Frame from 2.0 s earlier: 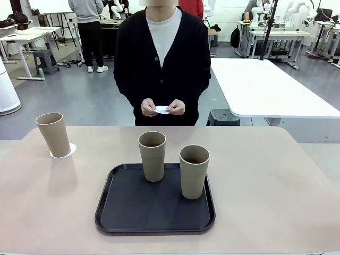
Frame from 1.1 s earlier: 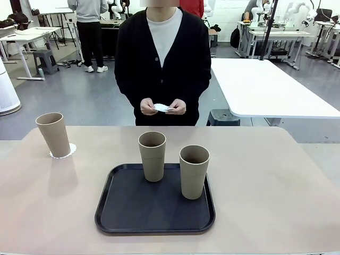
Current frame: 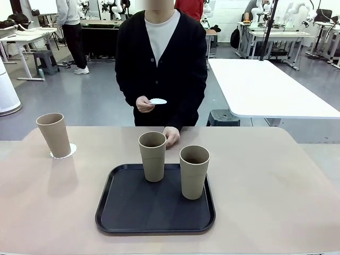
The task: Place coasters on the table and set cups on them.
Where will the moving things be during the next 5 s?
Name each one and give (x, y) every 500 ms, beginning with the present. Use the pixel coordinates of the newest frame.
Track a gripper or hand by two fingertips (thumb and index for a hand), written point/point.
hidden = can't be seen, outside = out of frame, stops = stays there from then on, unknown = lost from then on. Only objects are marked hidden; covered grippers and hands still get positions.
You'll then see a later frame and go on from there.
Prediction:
white paper coaster: (157, 101) (157, 101) (152, 105) (147, 107) (146, 107) (154, 107) (160, 106) (163, 105) (159, 103) (157, 102) (157, 103)
hand on the left: (150, 103)/(155, 106) (149, 103)/(154, 106) (145, 106)/(149, 109) (141, 108)/(144, 111) (141, 108)/(144, 111) (148, 108)/(151, 111) (155, 107)/(158, 110) (159, 105)/(161, 109) (157, 102)/(158, 108) stops
hand on the right: (165, 143)/(166, 147) (167, 142)/(169, 148) (157, 121)/(157, 125) (149, 108)/(147, 111) (149, 108)/(146, 112) (157, 108)/(154, 111) (164, 107)/(161, 111) (167, 106)/(164, 110) (163, 104)/(161, 108) (161, 103)/(160, 107) (160, 103)/(160, 107)
robot's left gripper: outside outside outside outside outside outside outside (16, 146)/(27, 132) (51, 144)/(55, 130) (50, 142)/(55, 128) (74, 149)/(82, 134)

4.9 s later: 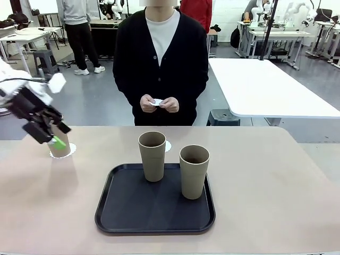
robot's left gripper: (65, 148)/(71, 133) (94, 143)/(105, 128) (97, 152)/(106, 135) (97, 154)/(107, 137) (100, 153)/(108, 136) (117, 161)/(123, 143) (127, 161)/(132, 144) (137, 165)/(141, 148) (140, 169)/(145, 152) (143, 169)/(149, 153) (144, 168)/(150, 152)

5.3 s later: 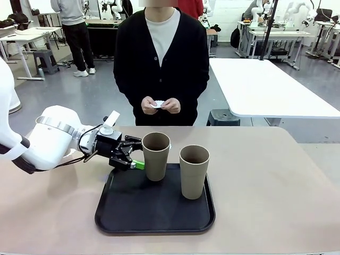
tall brown cup: (156, 156) (155, 156) (155, 156) (155, 156) (154, 145) (153, 132) (152, 118) (152, 99) (153, 100) (154, 101) (158, 101)
robot's left gripper: (145, 167)/(152, 151) (145, 165)/(152, 149) (147, 164)/(154, 149) (150, 169)/(157, 153) (162, 167)/(165, 160) (160, 165)/(164, 157) (155, 133)/(161, 120) (156, 114)/(162, 101) (156, 114)/(162, 102) (157, 115)/(163, 104) (162, 112)/(166, 103)

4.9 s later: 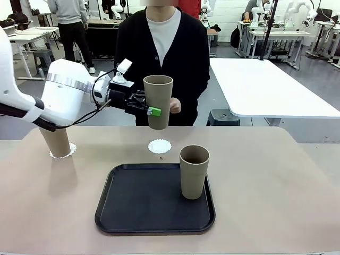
tall brown cup: (158, 101) (159, 100) (159, 100) (159, 104) (158, 107) (158, 110) (158, 113) (159, 115) (159, 121) (159, 124) (160, 127)
robot's left gripper: (162, 114)/(166, 104) (163, 110)/(166, 101) (163, 110)/(166, 101) (161, 116)/(165, 106) (161, 119)/(166, 109) (160, 123)/(166, 113) (160, 124)/(166, 114) (160, 127)/(167, 118) (160, 132)/(168, 123) (160, 135)/(167, 125) (160, 137)/(167, 128)

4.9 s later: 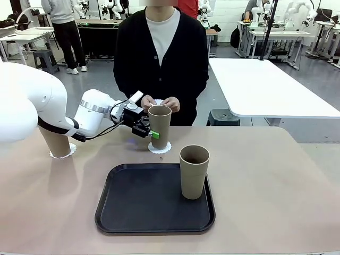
robot's left gripper: (160, 137)/(167, 128) (160, 137)/(167, 128) (159, 138)/(167, 130) (158, 139)/(167, 131) (156, 140)/(166, 130) (156, 140)/(166, 130) (153, 140)/(165, 130) (152, 139)/(164, 129) (152, 141)/(163, 129) (148, 139)/(160, 127) (141, 127)/(152, 115)

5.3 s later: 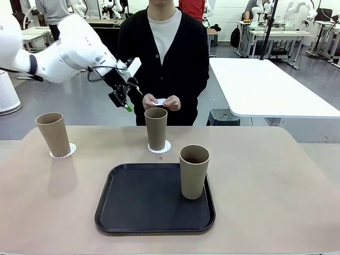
robot's left gripper: (130, 110)/(139, 95) (92, 117)/(96, 101) (87, 127)/(90, 111) (87, 126)/(90, 110) (75, 125)/(64, 115) (60, 137)/(44, 130) (53, 119)/(45, 122) (6, 105)/(11, 121) outside outside outside

